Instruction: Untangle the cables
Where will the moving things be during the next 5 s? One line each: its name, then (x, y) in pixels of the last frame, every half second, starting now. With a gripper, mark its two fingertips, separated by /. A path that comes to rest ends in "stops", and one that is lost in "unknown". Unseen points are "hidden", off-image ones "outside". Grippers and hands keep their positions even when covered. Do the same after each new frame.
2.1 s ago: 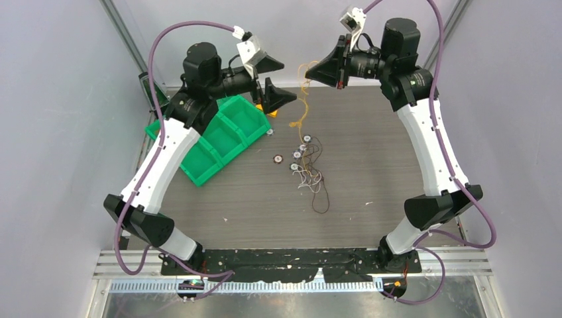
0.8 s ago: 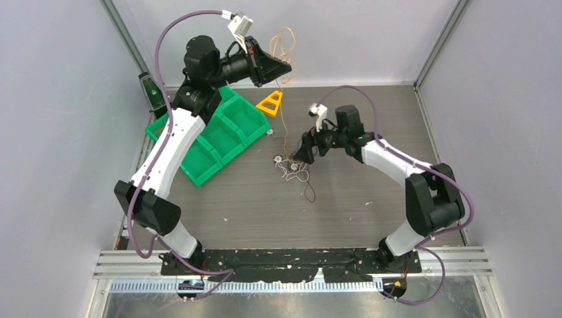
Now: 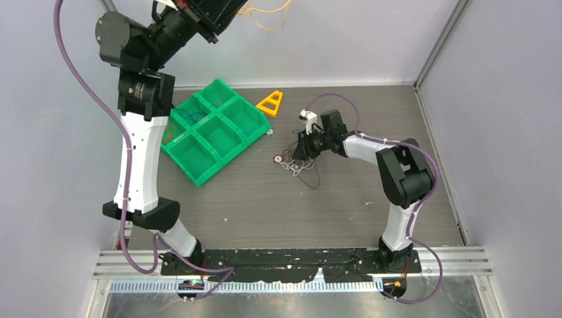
yellow cable: (263, 12) (253, 38) (246, 63) (242, 88) (243, 108) (246, 118) stops
robot's left gripper: outside (257, 39)/(258, 40) (251, 63)/(252, 64) (240, 80)/(241, 81) (245, 106)/(245, 107) (233, 114)/(240, 120) (233, 95)/(248, 111) (273, 147)/(278, 156) (284, 163)/(284, 172) (293, 165)/(291, 172) (288, 168)/(288, 169)
robot's right gripper: (292, 158)/(296, 156) (301, 156)/(310, 151) (312, 151)/(322, 147) (318, 149)/(327, 144) (320, 149)/(330, 145) (321, 147)/(330, 143) (316, 147)/(326, 142) (304, 162)/(313, 156) (308, 164)/(315, 160) stops

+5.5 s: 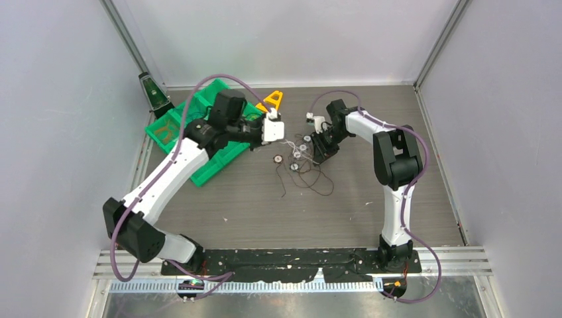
white cable: (299, 154) (290, 127) (279, 99) (291, 101) (294, 109) (292, 114) (289, 122) (261, 134) (217, 111) (223, 103) (216, 113)
robot's left gripper: (283, 139)/(283, 139) (253, 75)/(253, 76) (224, 34)/(225, 34) (253, 71)/(253, 71) (294, 104)/(294, 105) (282, 112)/(288, 129) (286, 119)/(286, 120) (250, 100)/(250, 101) (216, 75)/(216, 75) (209, 69)/(210, 69) (205, 90)/(205, 90)
robot's right gripper: (316, 164)/(318, 163) (322, 164)/(326, 162) (327, 160)/(327, 160) (312, 125)/(313, 125) (285, 115)/(285, 115) (284, 116)/(284, 116) (284, 112)/(284, 112) (300, 115)/(303, 116) (304, 135)/(312, 134) (305, 135)/(315, 132) (306, 135)/(316, 132)

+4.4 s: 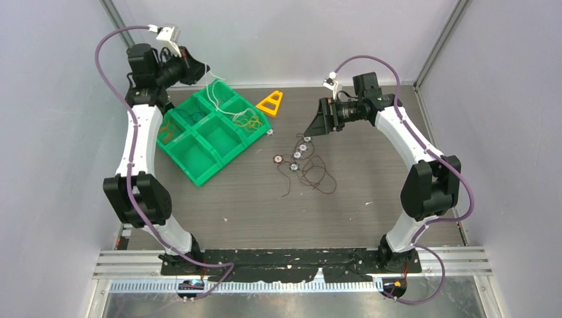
white cable: (224, 102) (215, 112) (226, 114) (223, 110) (211, 115) (219, 136) (224, 128) (223, 133) (224, 141) stops
robot's left gripper: (209, 66)/(209, 66) (204, 84)/(204, 85) (222, 72)/(223, 72) (221, 69)/(221, 70) (206, 85)/(206, 86) (211, 118)/(212, 118) (221, 100)/(222, 101) (207, 118)/(208, 118) (199, 115)/(215, 124) (275, 138)/(285, 145) (286, 158)/(293, 158)
robot's right gripper: (305, 135)/(314, 132) (306, 135)/(316, 132) (307, 138)/(318, 134) (307, 138)/(319, 135) (308, 141)/(320, 137) (309, 141)/(320, 137) (309, 141)/(320, 137) (309, 141)/(321, 137) (312, 149)/(324, 144) (322, 159)/(333, 154) (324, 173)/(334, 168)

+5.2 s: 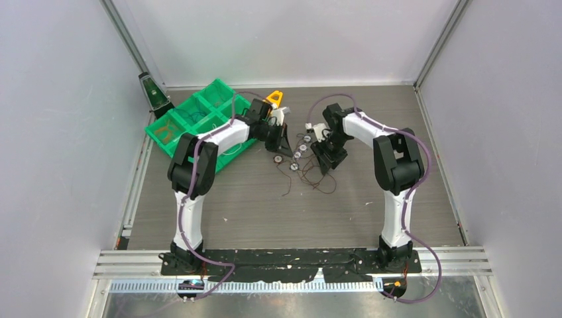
black cable: (314, 170) (259, 61) (243, 61) (254, 63) (247, 53) (238, 41) (220, 48) (206, 91) (206, 119) (205, 127) (204, 133)
reddish-brown cable: (300, 173) (264, 158) (232, 131) (256, 144) (248, 139) (242, 135) (265, 152) (266, 149) stops
robot's left gripper: (292, 155)/(292, 155) (250, 49)/(250, 50) (225, 17)/(226, 18) (230, 19)/(230, 19) (225, 8)/(226, 9) outside outside (171, 38)/(171, 38) (179, 87)/(180, 87) (177, 94)/(177, 95) (172, 96)/(172, 96)
robot's right gripper: (323, 174)/(332, 169) (325, 173)/(331, 169) (311, 165)/(322, 156) (270, 125)/(278, 107) (234, 141)/(243, 129) (242, 139)/(243, 138) (320, 148)/(321, 148) (325, 147)/(330, 142) stops

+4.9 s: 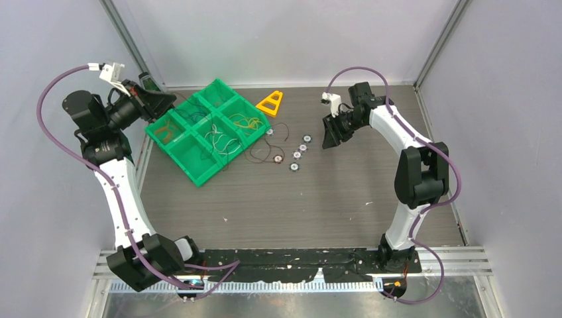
black cable: (205, 130) (200, 141) (196, 151) (197, 156) stops
robot's left gripper: (174, 95)/(174, 95) (163, 114)/(163, 114) (173, 140)/(174, 140) (188, 151)/(189, 151) (189, 154)/(197, 158) (173, 120)/(187, 128) (172, 133)/(182, 137) (178, 143)/(179, 143) (199, 158)/(200, 159) (183, 135)/(203, 146) (179, 105)/(204, 116)
robot's right gripper: (323, 147)/(329, 143) (324, 148)/(329, 144) (324, 149)/(329, 145) (324, 149)/(329, 145) (324, 150)/(329, 146) (324, 151)/(330, 147) (324, 150)/(329, 147) (326, 151)/(332, 148) (327, 151)/(332, 148) (320, 148)/(327, 143) (276, 134)/(288, 122)

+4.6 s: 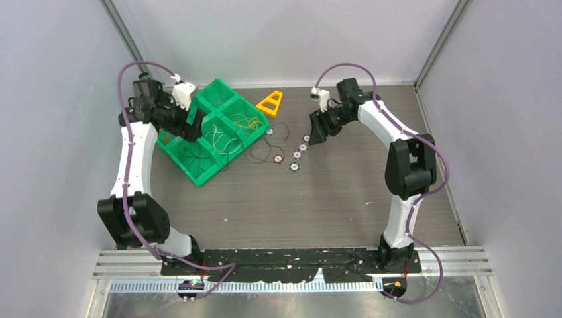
reddish-brown cable: (267, 148) (267, 148) (271, 148) (282, 150) (294, 155) (311, 182) (321, 184) (324, 185) (325, 187) (324, 186) (321, 182)
robot's left gripper: (180, 123)/(202, 134) (181, 103)/(206, 114) (184, 107)/(208, 117) (196, 109)/(218, 122) (205, 112)/(225, 126) (235, 149)/(246, 169) (278, 166)/(280, 190) (294, 173)/(301, 183) (298, 186)/(308, 186) (314, 180)/(326, 180) (317, 181)/(319, 181)
robot's right gripper: (309, 144)/(318, 138) (274, 132)/(285, 120) (277, 131)/(278, 130) (290, 99)/(291, 98) (299, 105)/(299, 104) (311, 174)/(312, 171) (330, 163)/(339, 154) (343, 181)/(351, 176) (331, 179)/(334, 178) (322, 181)/(322, 181) (317, 181)/(318, 181)

